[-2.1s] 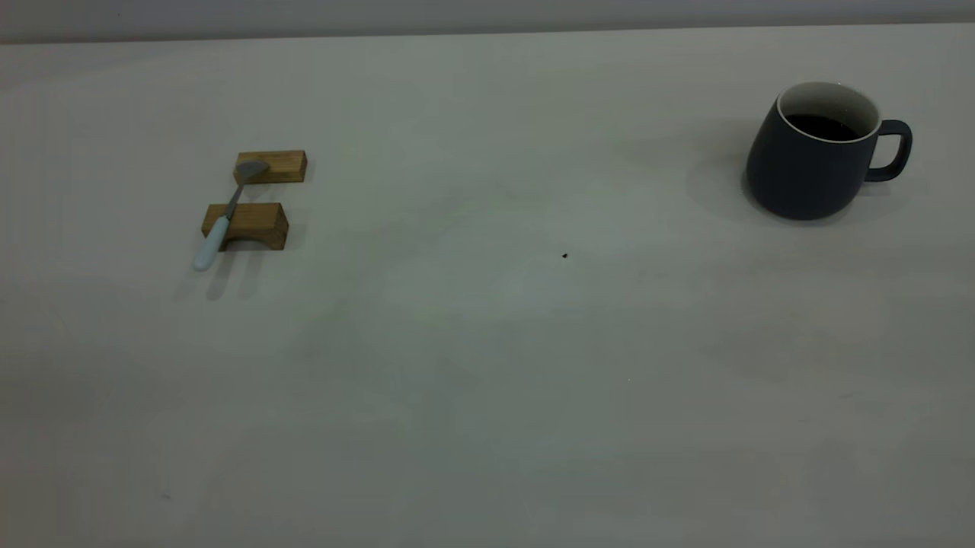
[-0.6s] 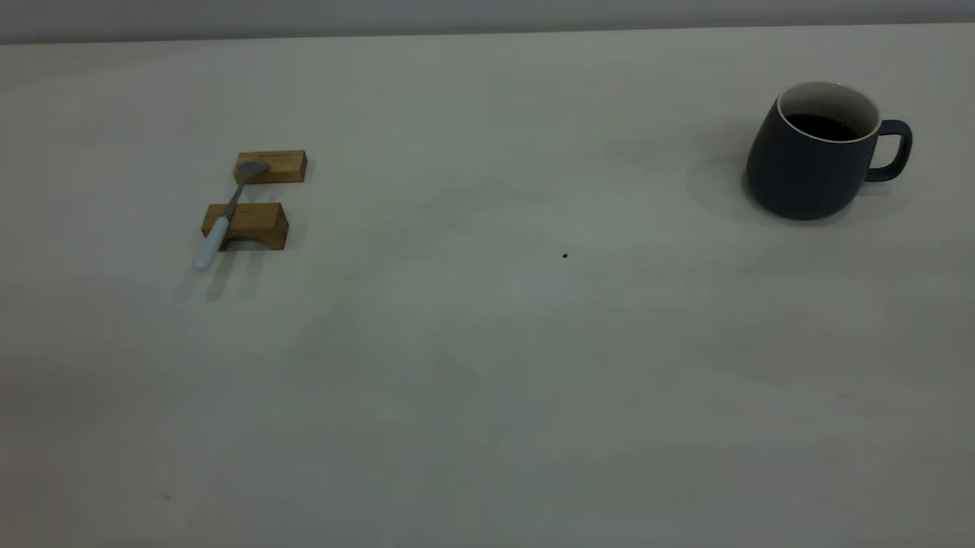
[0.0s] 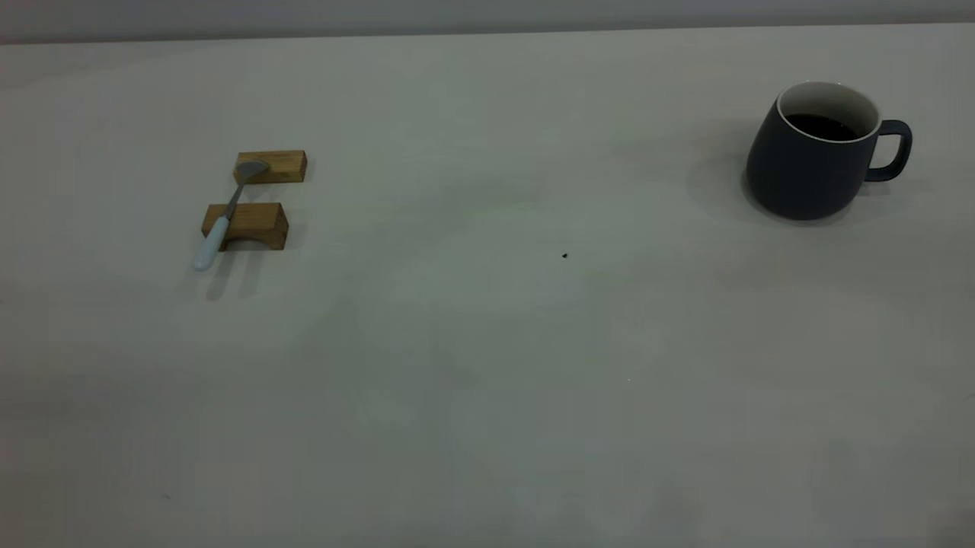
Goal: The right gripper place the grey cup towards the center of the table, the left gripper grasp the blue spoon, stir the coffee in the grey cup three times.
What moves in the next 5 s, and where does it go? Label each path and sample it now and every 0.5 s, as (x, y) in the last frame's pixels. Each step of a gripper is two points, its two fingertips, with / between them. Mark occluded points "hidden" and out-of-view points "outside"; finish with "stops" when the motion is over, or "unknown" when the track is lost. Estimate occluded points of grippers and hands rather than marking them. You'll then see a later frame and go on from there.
dark grey cup: (818, 152) (818, 152) (818, 152) (817, 152) (814, 148) (807, 144) (807, 145) (807, 146) (784, 151) (678, 163) (547, 175)
robot's right gripper: outside outside outside (958, 135)/outside (901, 140)/(906, 87) (882, 156)/(888, 106) (881, 151)/(889, 102) (877, 168)/(881, 139) (856, 162)/(857, 146) (748, 173)/(748, 157) (615, 180)/(616, 163)

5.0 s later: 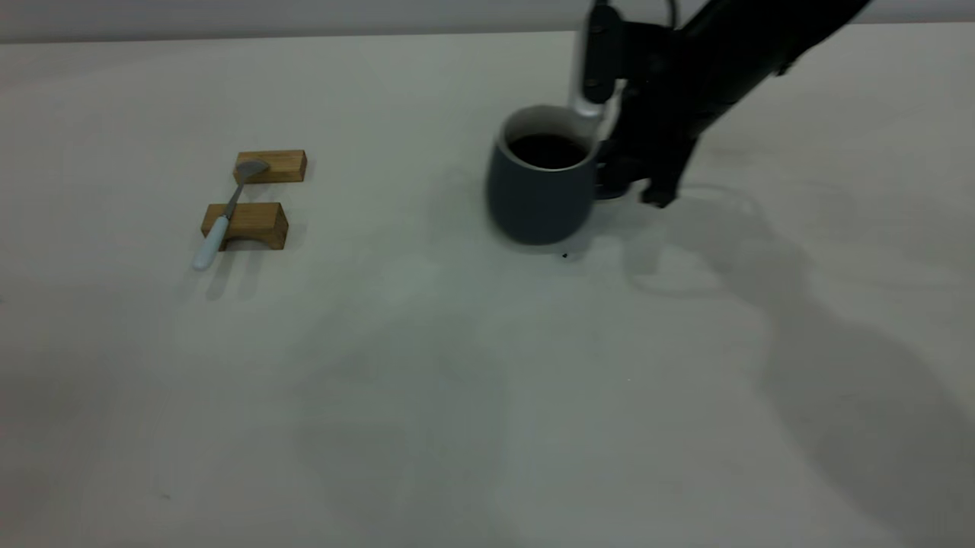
dark grey cup: (547, 175) (505, 187) stops
robot's right gripper: (615, 180)/(616, 163) (572, 190)/(572, 174) (566, 199)/(569, 161) (596, 158)/(606, 116) (614, 66)/(658, 79) outside outside outside outside stops

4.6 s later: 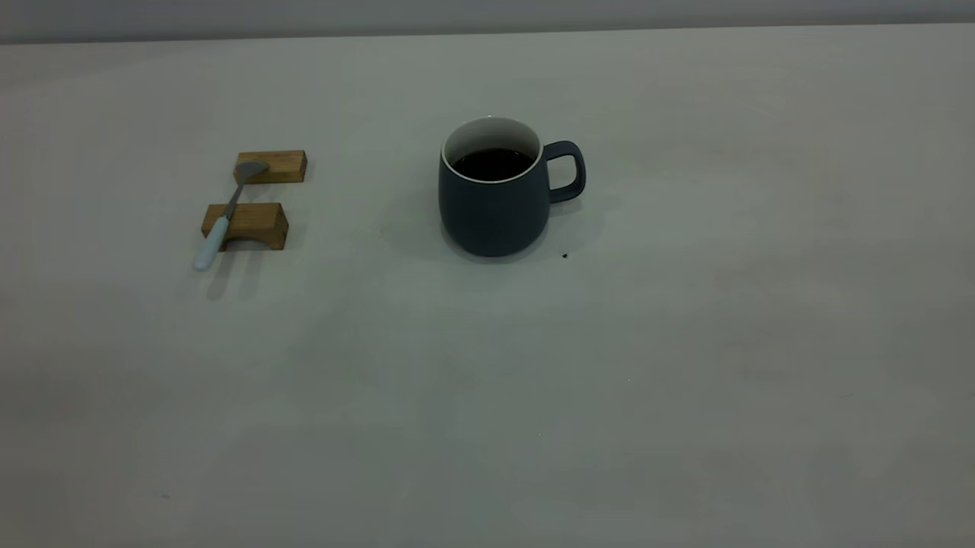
blue-handled spoon: (229, 215) (229, 215) (229, 215) (229, 215) (229, 215) (229, 215) (229, 215) (228, 215) (227, 215) (229, 210) (248, 88)
robot's left gripper: outside outside outside outside outside/(41, 176) (112, 225)/(184, 220) (160, 243)/(226, 238) (185, 261)/(248, 257) (196, 258)/(247, 254) (218, 256)/(232, 255) (246, 135)/(261, 130)

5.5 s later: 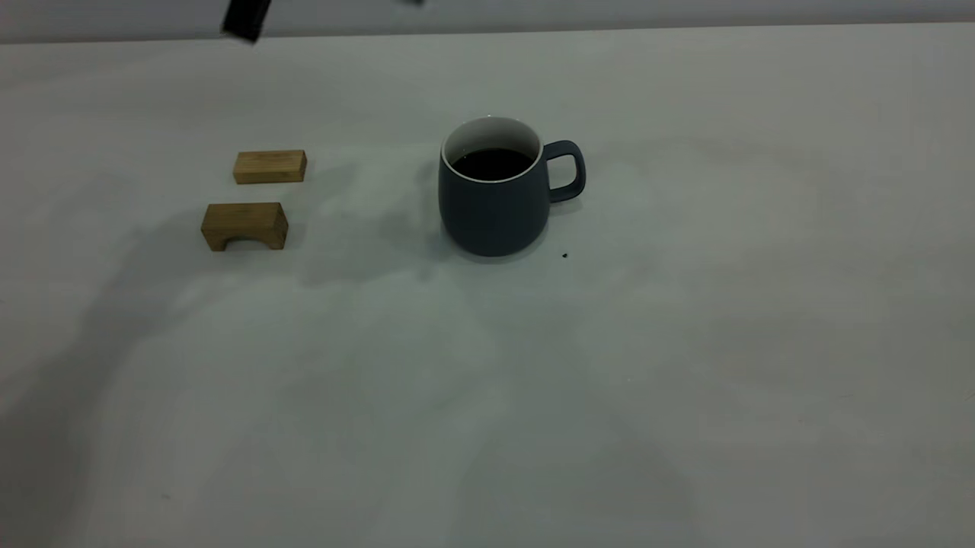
blue-handled spoon: (408, 2) hidden (455, 45) (491, 101) (478, 122) (476, 127) (480, 124) (483, 121) (508, 126) (506, 132) (497, 128)
robot's left gripper: outside outside outside (536, 99)/(533, 89) (504, 121)/(501, 111) (554, 107)/(552, 97) (577, 108)/(575, 98) (527, 95)/(524, 86) (546, 106)/(543, 96) (564, 127)/(563, 117) (524, 86)/(522, 77)

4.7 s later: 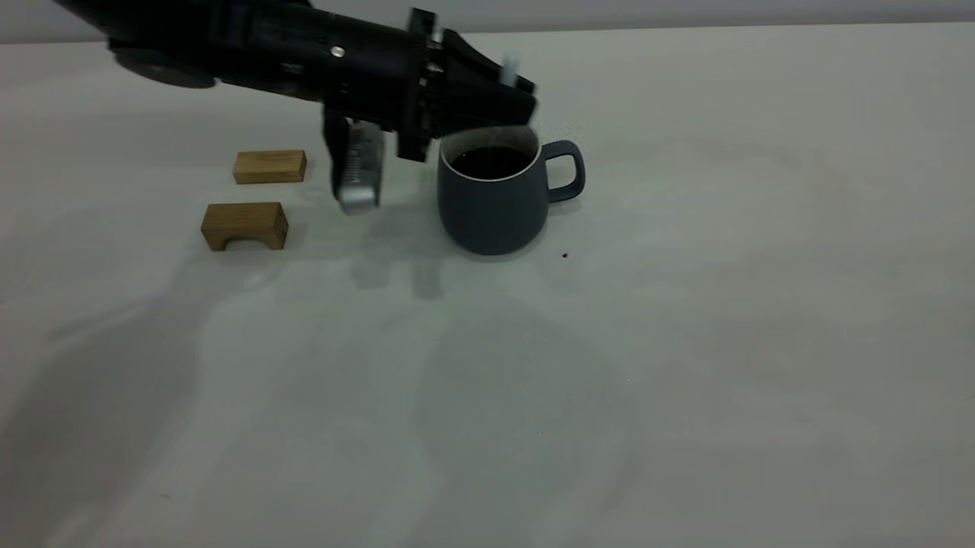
blue-handled spoon: (494, 134) (501, 124) (530, 148) stops
robot's left gripper: (532, 110)/(531, 100) (540, 98)/(538, 89) (578, 137)/(577, 127) (526, 120)/(525, 111) (528, 106)/(525, 97) (535, 105)/(530, 83) (541, 80)/(536, 50) outside outside outside outside

